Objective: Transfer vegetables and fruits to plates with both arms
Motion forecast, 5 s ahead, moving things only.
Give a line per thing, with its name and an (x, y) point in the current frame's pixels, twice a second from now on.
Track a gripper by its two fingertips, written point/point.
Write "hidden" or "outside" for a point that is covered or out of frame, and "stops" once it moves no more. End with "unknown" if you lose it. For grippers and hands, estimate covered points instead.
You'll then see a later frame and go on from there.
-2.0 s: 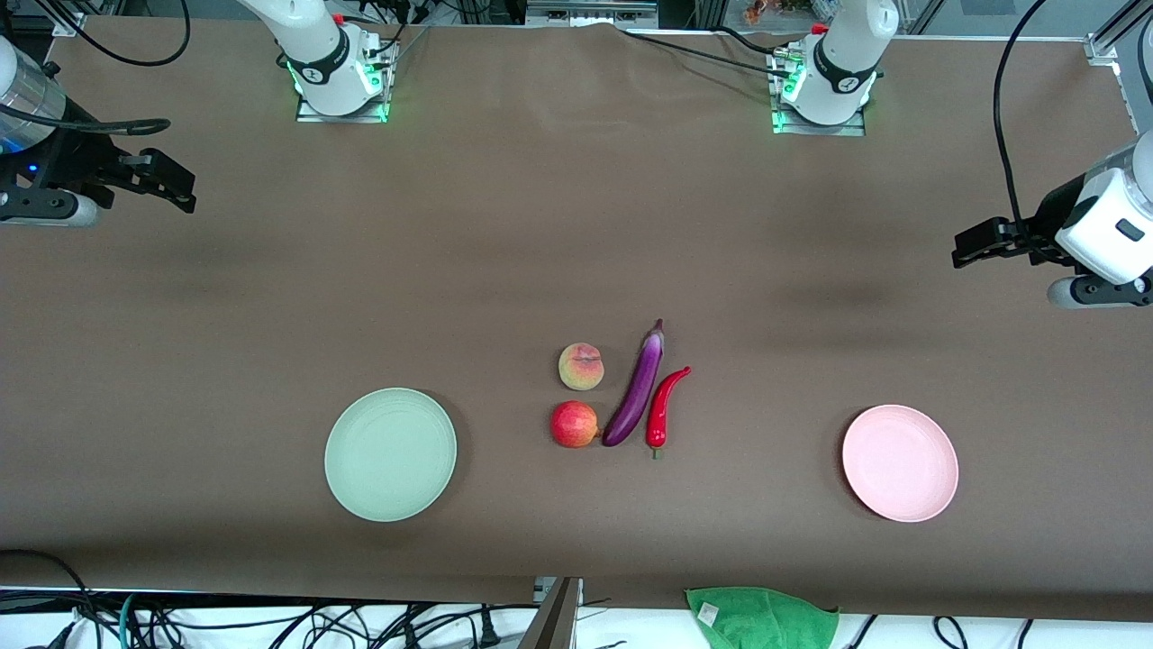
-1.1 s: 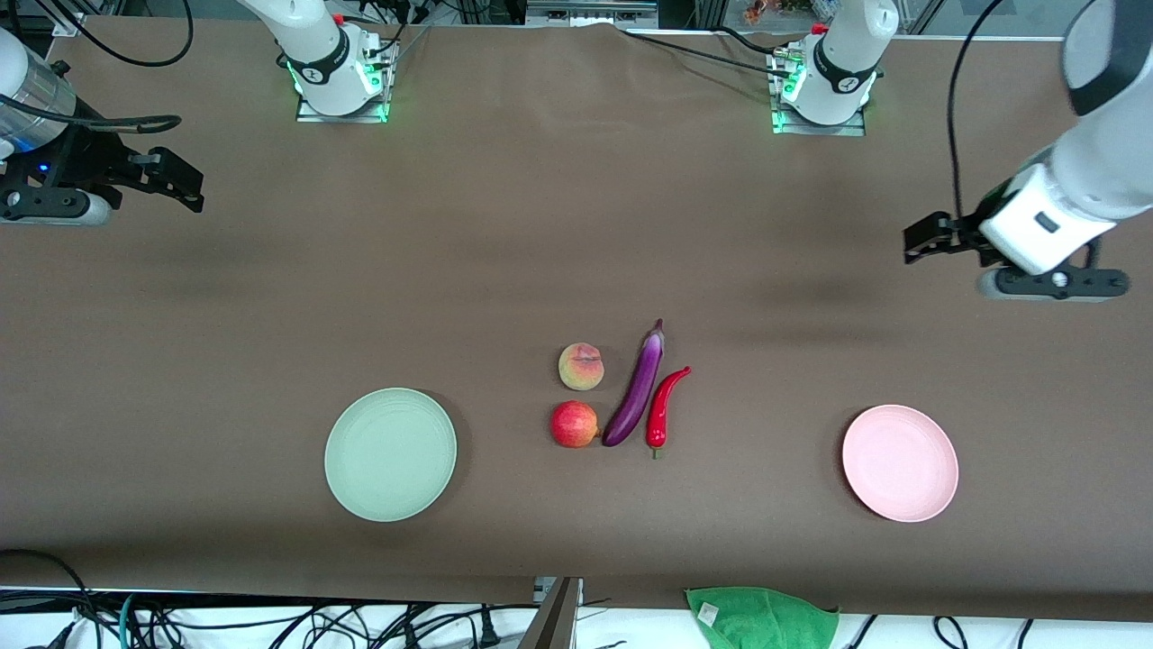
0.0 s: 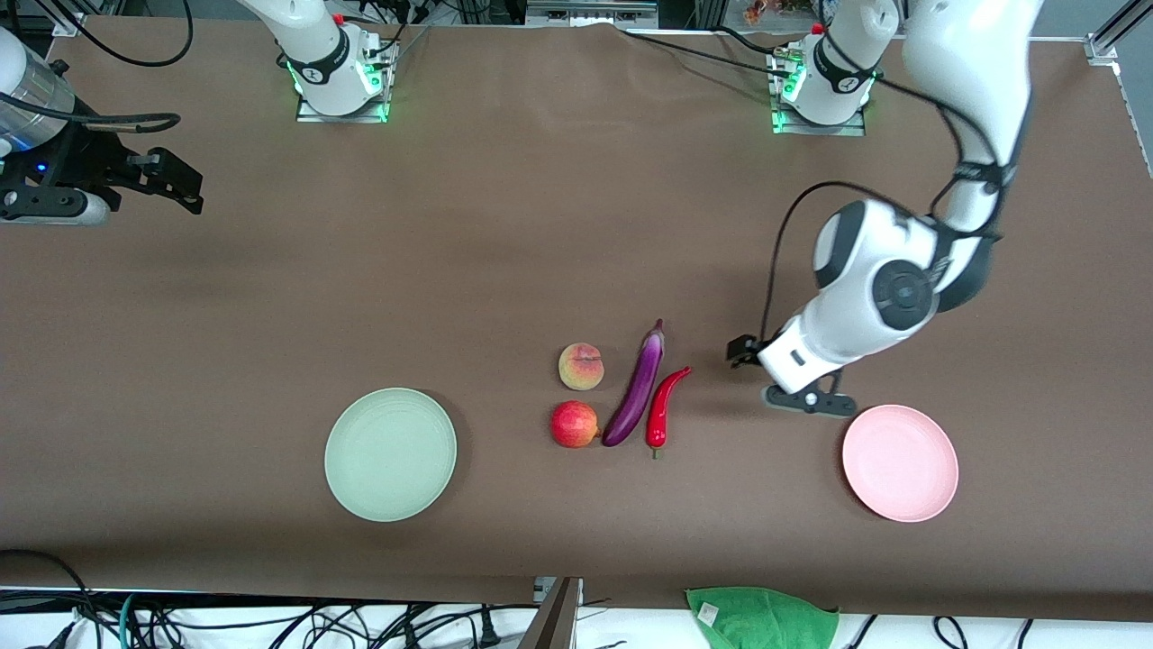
red chili pepper: (661, 407) (661, 407) (661, 407) (661, 407) (661, 407) (670, 411) (678, 414) (706, 416) (837, 439) (888, 461) (896, 468)
robot's left gripper: (736, 361)/(788, 370) (660, 379)/(707, 381) (652, 404)/(700, 407) (646, 416)/(692, 421) (646, 417)/(693, 422) (653, 418)/(697, 423) (663, 420)/(687, 423) (690, 422)/(705, 423) (828, 439)/(845, 445) (883, 461)/(900, 468) (889, 461)/(928, 475)
robot's right gripper: (121, 205)/(196, 208) (121, 205)/(196, 208) (121, 205)/(197, 208) (121, 205)/(197, 208) (120, 205)/(196, 208) (136, 216)/(210, 218) (214, 239)/(284, 233) (355, 298)/(410, 296) (522, 330)/(569, 335) (543, 351)/(590, 355) (556, 358)/(604, 357)

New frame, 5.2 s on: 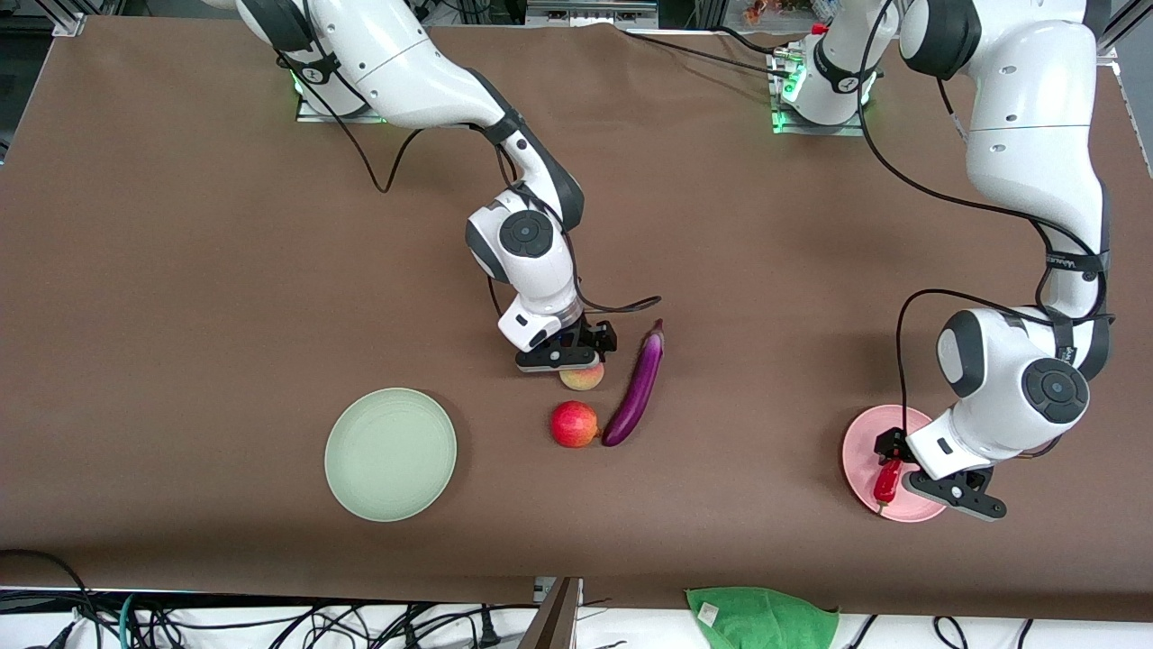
yellow-pink peach: (580, 366) (577, 369) (572, 368) (523, 360) (410, 396) (370, 414) (366, 419) (370, 420) (388, 414) (405, 408) (407, 407)
purple eggplant: (638, 386) (638, 386) (638, 386) (638, 386) (638, 386) (638, 386) (638, 386) (675, 396) (782, 426) (888, 456) (907, 455)
robot's left gripper: (884, 459)/(935, 477) (841, 453)/(892, 468) (794, 448)/(843, 459) (726, 430)/(775, 442) (637, 388)/(683, 403) (617, 377)/(662, 394) (616, 383)/(654, 400) (644, 403)/(663, 411) (767, 444)/(786, 454) (873, 460)/(891, 473) (901, 459)/(920, 470)
robot's right gripper: (552, 362)/(600, 360) (552, 364)/(596, 362) (553, 364)/(591, 362) (507, 340)/(550, 339) (371, 397)/(415, 385) (342, 414)/(386, 400) (332, 417)/(386, 398) (365, 412)/(417, 393) (516, 421)/(565, 406) (537, 443)/(584, 428) (549, 438)/(595, 422)

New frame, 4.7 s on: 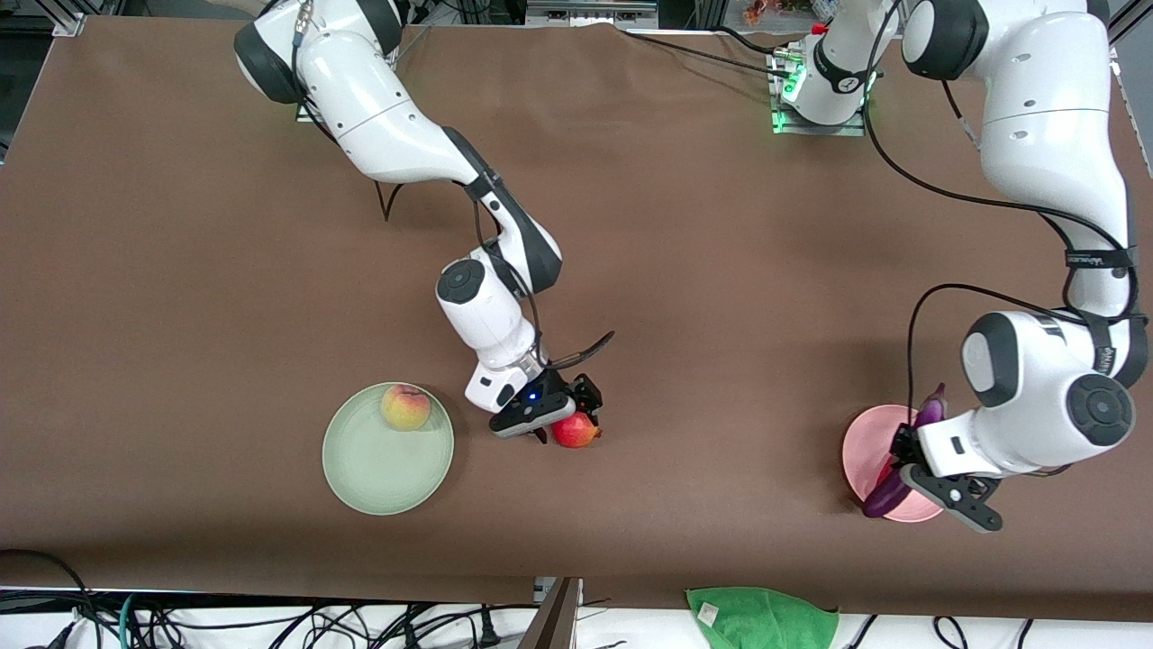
red chili pepper: (897, 469) (897, 469) (909, 474) (919, 476) (929, 477) stops
red pomegranate: (575, 424) (573, 424) (571, 425) (483, 437) (388, 449) (365, 452) (377, 452) stops
robot's left gripper: (895, 460)/(914, 473) (898, 460)/(916, 470) (888, 460)/(906, 470) (880, 455)/(916, 476) (879, 455)/(926, 483) (876, 435)/(923, 463) (898, 404)/(951, 425) (938, 352)/(1000, 368) (999, 273)/(1075, 286) (963, 225)/(1035, 221) (958, 223)/(1029, 219)
robot's right gripper: (545, 440)/(593, 424) (549, 439)/(594, 423) (550, 439)/(591, 425) (489, 435)/(535, 423) (353, 464)/(398, 440) (335, 468)/(379, 443) (331, 468)/(380, 439) (333, 460)/(382, 431) (238, 366)/(294, 336) (168, 245)/(233, 227) (158, 231)/(228, 222)

